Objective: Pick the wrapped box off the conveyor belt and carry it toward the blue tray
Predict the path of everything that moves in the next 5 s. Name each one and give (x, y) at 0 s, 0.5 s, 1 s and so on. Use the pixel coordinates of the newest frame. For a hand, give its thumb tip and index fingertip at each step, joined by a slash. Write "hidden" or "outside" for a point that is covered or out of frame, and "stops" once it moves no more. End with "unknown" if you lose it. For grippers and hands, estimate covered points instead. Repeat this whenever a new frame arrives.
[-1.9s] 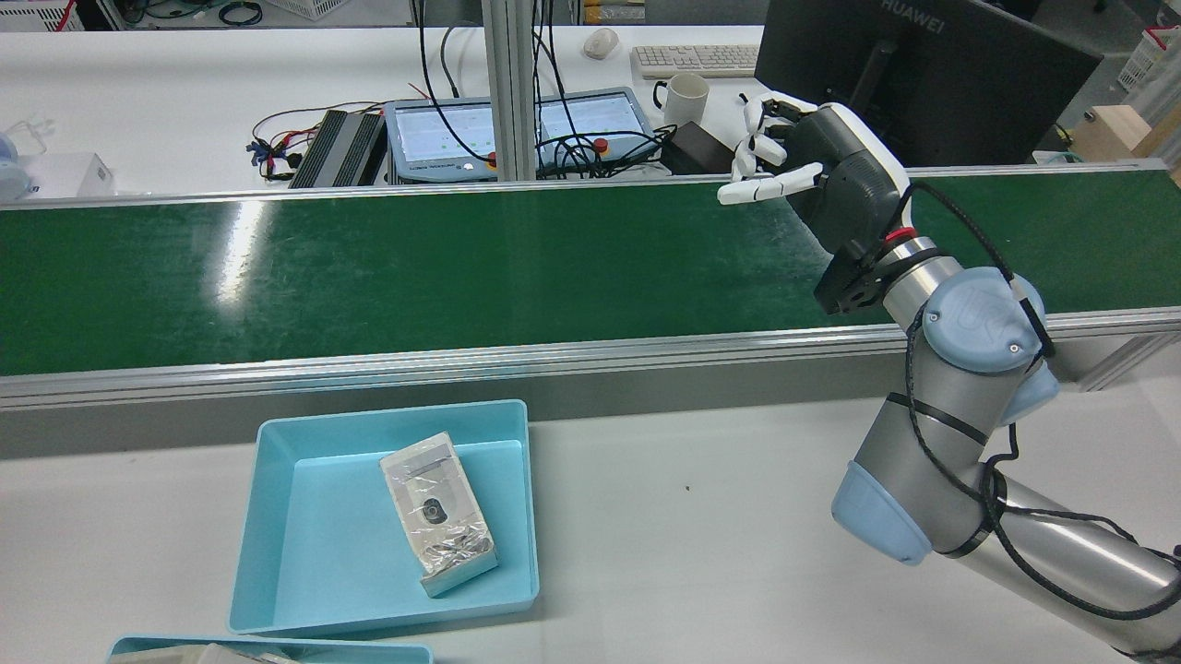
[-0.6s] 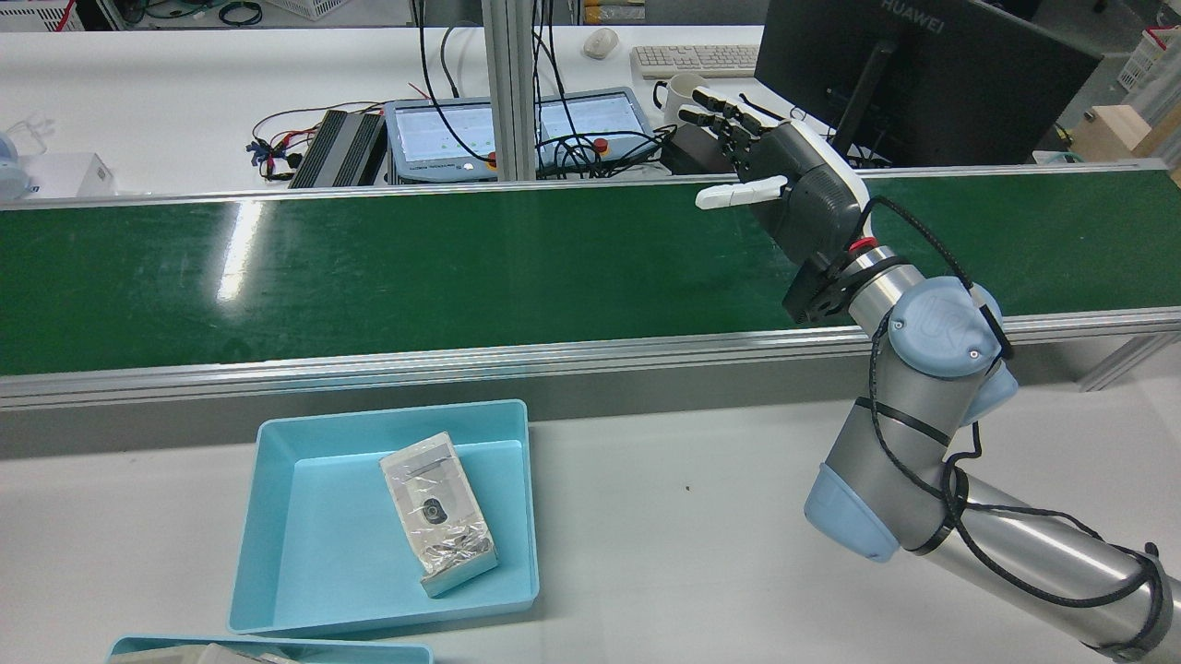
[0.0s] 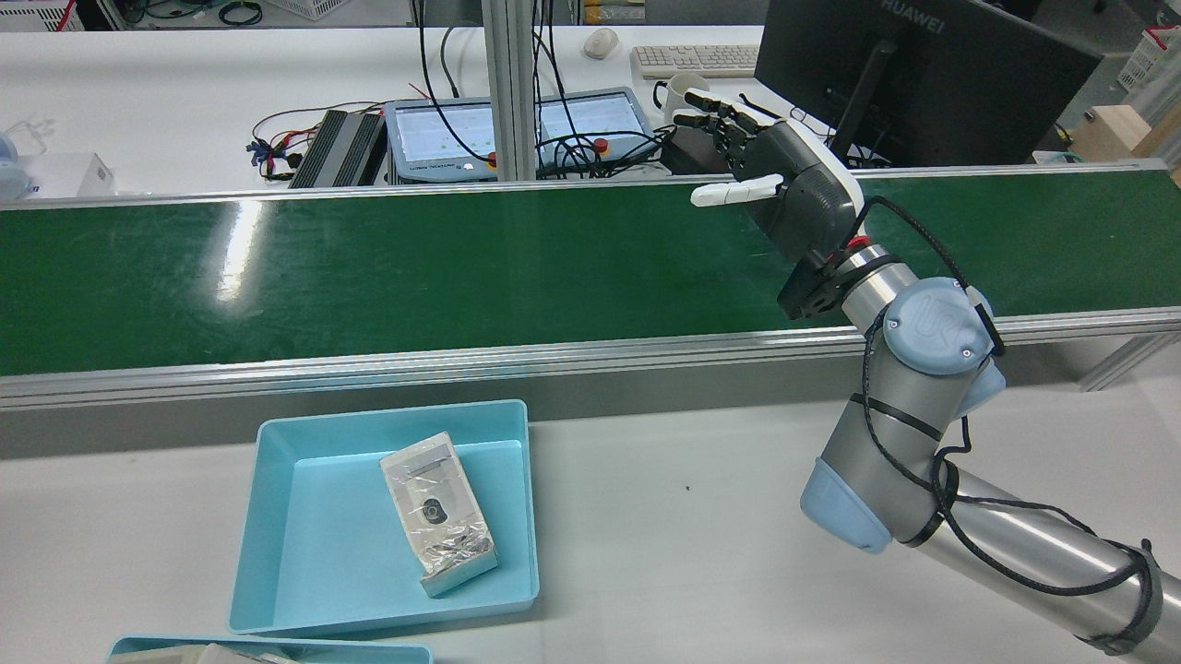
plastic-wrapped white box: hidden hidden hidden (1, 253) (4, 248) (7, 243) (25, 233) (49, 224) (77, 220) (103, 218) (139, 216)
five-fingered robot hand: (692, 197)/(687, 94) (690, 192)/(692, 85) (692, 187)/(687, 82) (679, 182)/(667, 76) (678, 181)/(664, 78) (677, 181)/(662, 79) (677, 183)/(661, 81) (670, 186)/(657, 87) (652, 195)/(647, 94) (645, 199)/(643, 99) (640, 201)/(638, 100)

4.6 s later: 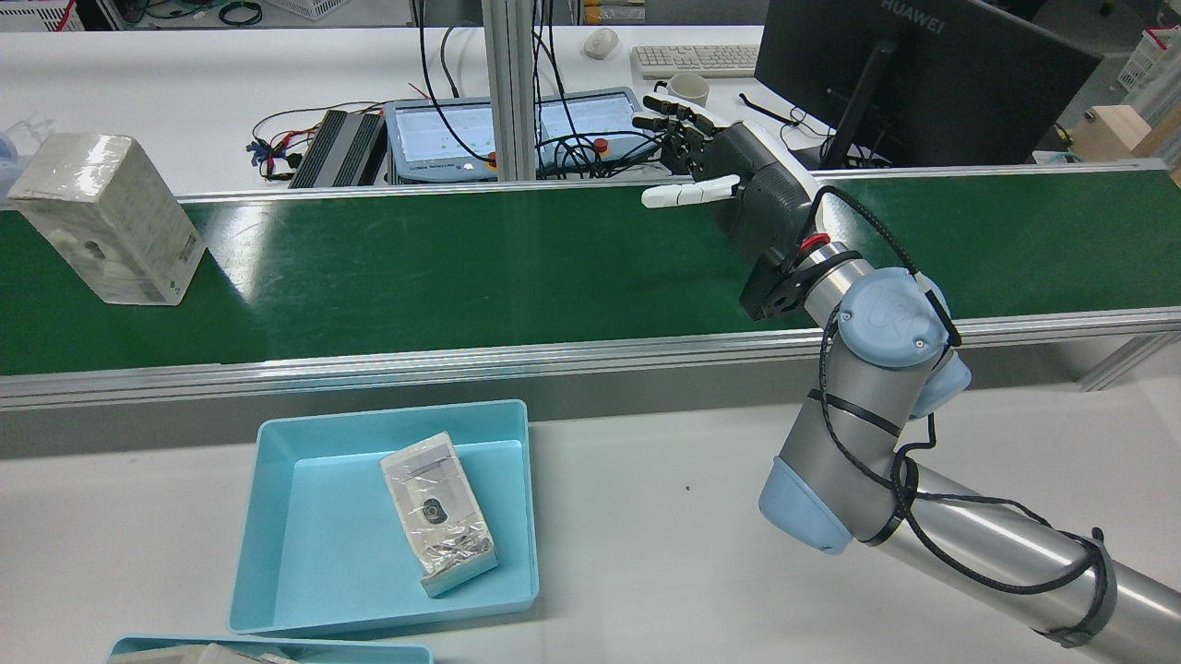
plastic-wrapped white box: (109, 218) (150, 216) (189, 214) (223, 213) (256, 212) (289, 210) (334, 209) (374, 207) (407, 206) (439, 205) (472, 203)
five-fingered robot hand: (644, 199)/(642, 100) (639, 201)/(637, 101) (634, 204)/(633, 103) (633, 211)/(631, 110) (631, 216)/(629, 117) (628, 219)/(625, 118) (618, 215)/(617, 122) (620, 201)/(614, 138) (617, 198)/(609, 142) (601, 208)/(599, 132) (585, 218)/(590, 123)

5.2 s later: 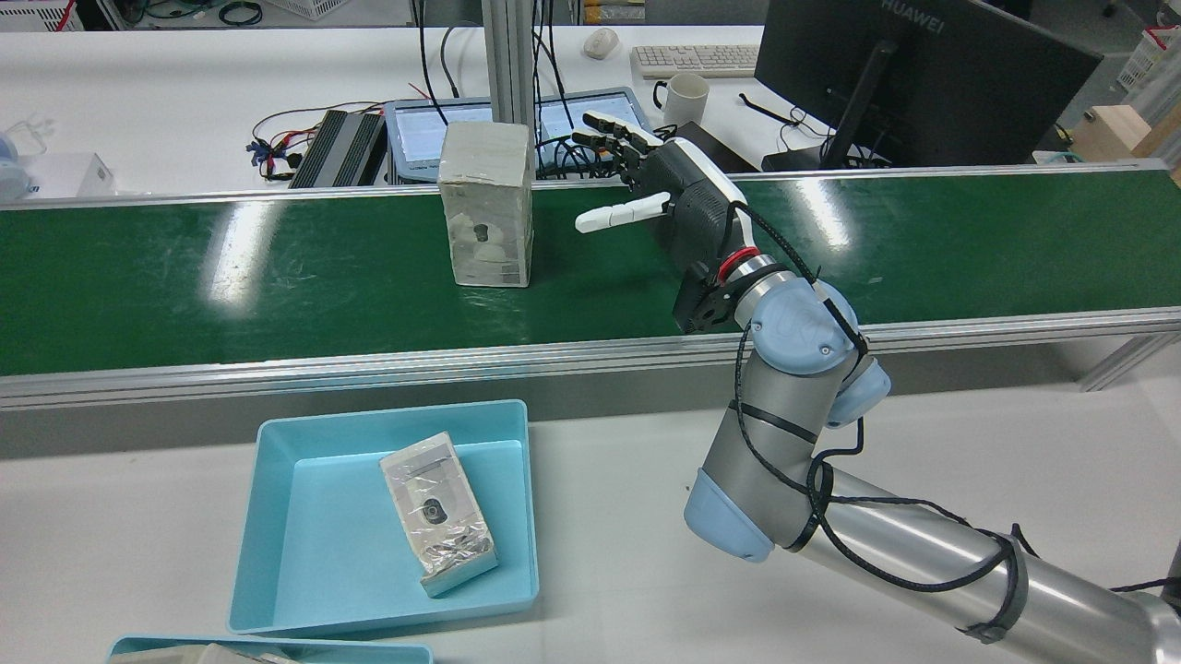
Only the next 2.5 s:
plastic-wrapped white box: (487, 203) (515, 208) (509, 221) (428, 294) (387, 364) (360, 402)
five-fingered robot hand: (578, 223)/(585, 118) (497, 256)/(526, 156) (500, 262)/(520, 170) (414, 320)/(448, 216) (370, 389)/(401, 273) (348, 424)/(371, 292)

